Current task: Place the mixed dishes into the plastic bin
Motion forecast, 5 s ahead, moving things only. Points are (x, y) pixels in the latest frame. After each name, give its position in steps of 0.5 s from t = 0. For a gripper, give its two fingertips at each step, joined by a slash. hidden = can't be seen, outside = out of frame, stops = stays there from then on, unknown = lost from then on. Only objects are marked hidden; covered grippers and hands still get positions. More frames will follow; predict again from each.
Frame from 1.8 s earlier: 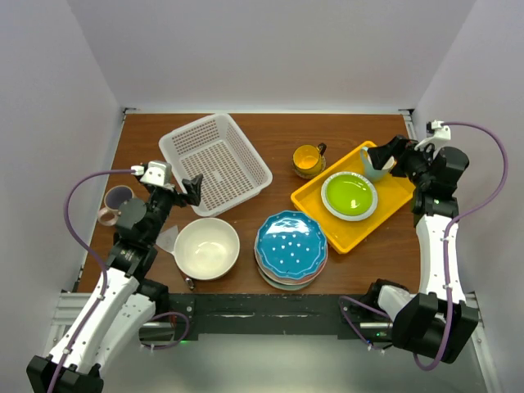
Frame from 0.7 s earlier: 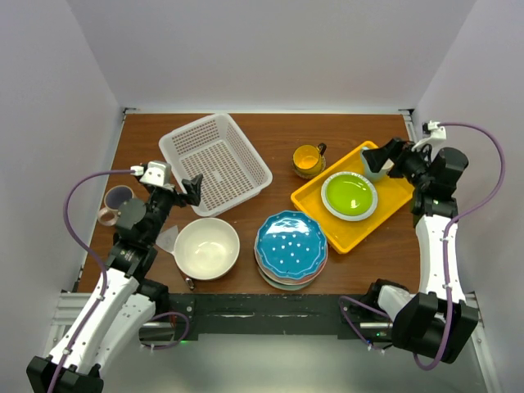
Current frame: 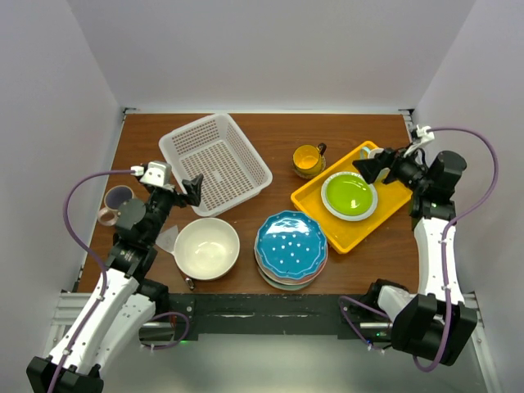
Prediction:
blue polka-dot plate: (291, 245) (291, 245) (291, 245) (291, 245) (291, 245) (290, 245) (292, 239) (296, 233) (297, 233) (294, 234) (283, 227)
robot's left gripper: (170, 166)/(201, 174) (174, 167)/(204, 175) (188, 175)/(214, 181) (207, 196)/(228, 203) (214, 207)/(233, 214) (223, 214)/(240, 222) (239, 219)/(257, 228) (256, 224)/(275, 233) (272, 223)/(278, 227) (271, 224)/(275, 225) (261, 223)/(265, 224)
robot's right gripper: (354, 161)/(375, 154) (336, 171)/(355, 154) (317, 201)/(330, 178) (301, 218)/(306, 203) (298, 219)/(300, 213) (298, 217)/(298, 216) (304, 206)/(305, 206) (307, 201)/(307, 200) (308, 200)/(308, 199) (307, 202)/(308, 201) (312, 207)/(316, 185)

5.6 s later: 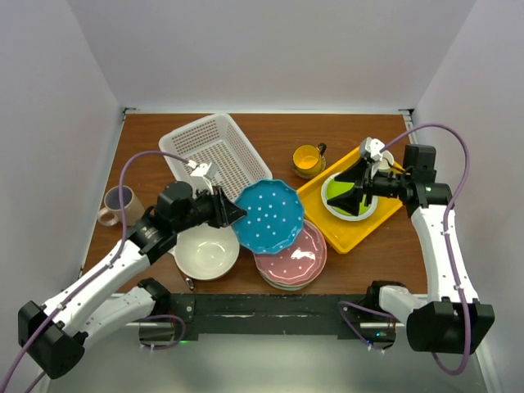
blue polka-dot plate: (268, 216) (261, 208) (254, 193) (242, 177) (230, 164) (223, 159) (219, 156) (213, 154) (208, 152) (204, 152) (202, 149)
robot's left gripper: (242, 210)/(246, 211) (235, 203)/(239, 204) (229, 191)/(233, 191) (215, 177)/(219, 176) (203, 168)/(206, 166) (197, 164)/(200, 162) (193, 161)/(196, 160) (188, 160)/(191, 158) (184, 160)/(187, 157) (183, 163)/(186, 160) (181, 155)/(184, 152)

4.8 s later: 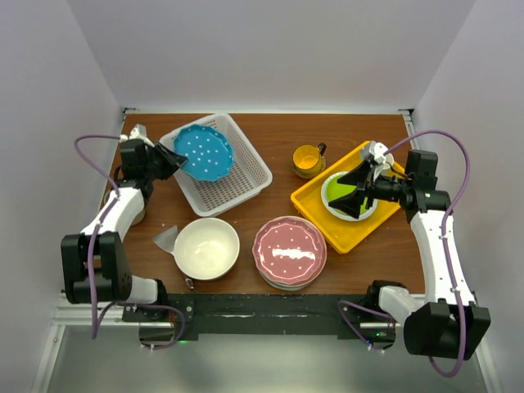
blue polka-dot plate: (203, 152) (202, 147) (208, 150) (210, 151) (210, 152) (211, 162) (212, 167) stops
robot's left gripper: (182, 161)/(185, 158) (181, 151)/(184, 148) (188, 155)/(191, 152) (188, 154)/(194, 149) (182, 153)/(195, 143) (180, 153)/(195, 145) (176, 148)/(192, 140) (168, 135)/(186, 127) (152, 139)/(179, 130) (158, 155)/(186, 153) (184, 178)/(209, 185)

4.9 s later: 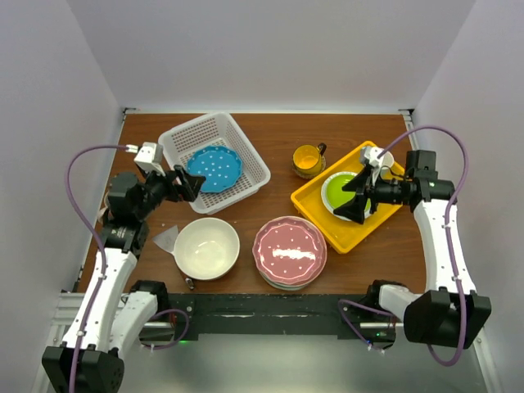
robot's left gripper: (179, 172)/(204, 176) (189, 182)/(212, 190) (191, 181)/(214, 190) (192, 182)/(215, 190) (192, 182)/(215, 191) (193, 182)/(215, 191) (193, 182)/(215, 191) (193, 182)/(215, 191) (193, 183)/(216, 191) (195, 183)/(217, 193) (201, 184)/(221, 194)
robot's right gripper: (334, 211)/(342, 189) (320, 213)/(330, 192) (314, 213)/(325, 193) (314, 212)/(326, 192) (313, 212)/(326, 194) (312, 213)/(325, 195) (305, 220)/(315, 207) (303, 224)/(306, 218) (301, 226)/(303, 221) (302, 222)/(302, 222) (304, 220)/(304, 220)

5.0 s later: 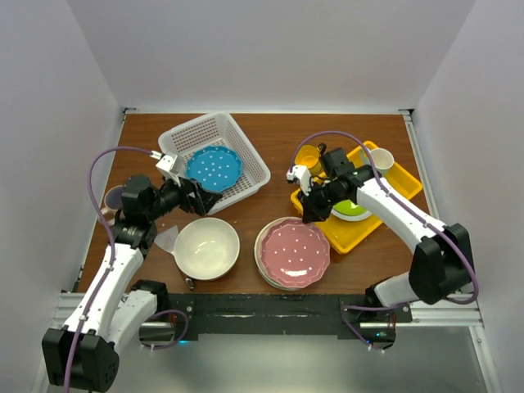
pink polka-dot plate: (295, 253) (297, 251) (298, 250) (300, 250) (300, 250) (301, 249) (295, 243) (281, 231) (265, 217) (260, 203) (246, 176)
robot's left gripper: (201, 184)/(221, 194) (209, 185)/(226, 197) (238, 203)/(253, 216) (261, 220)/(278, 232) (270, 227)/(281, 236) (277, 234)/(278, 235) (269, 227)/(272, 229) (256, 220)/(258, 222) (237, 208)/(240, 210) (233, 198)/(236, 199) (217, 174)/(220, 175)
robot's right gripper: (304, 220)/(304, 220) (305, 216)/(305, 216) (305, 215)/(305, 214) (307, 215)/(307, 214) (306, 214)/(307, 214) (308, 214)/(308, 214) (310, 213)/(312, 204) (316, 220)/(322, 196) (320, 219)/(327, 194) stops

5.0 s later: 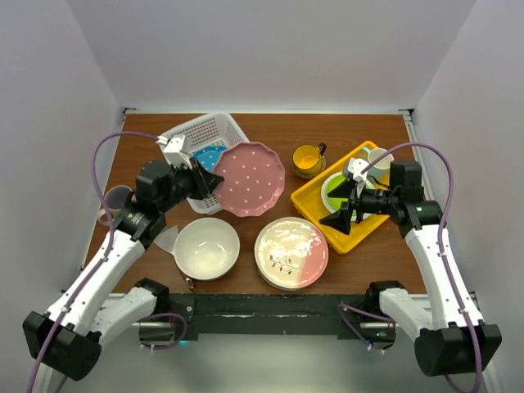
pink polka-dot plate: (249, 179) (225, 154) (213, 148) (213, 151) (214, 158) (214, 157) (214, 158) (213, 162) stops
robot's left gripper: (219, 176)/(222, 176) (191, 153)/(193, 152) (187, 156)/(189, 154) (188, 154)/(191, 153) (191, 162)/(193, 161) (188, 157)/(194, 154) (187, 155)/(200, 150) (185, 157)/(203, 153) (179, 155)/(199, 151) (167, 141)/(191, 136) (157, 145)/(184, 140)

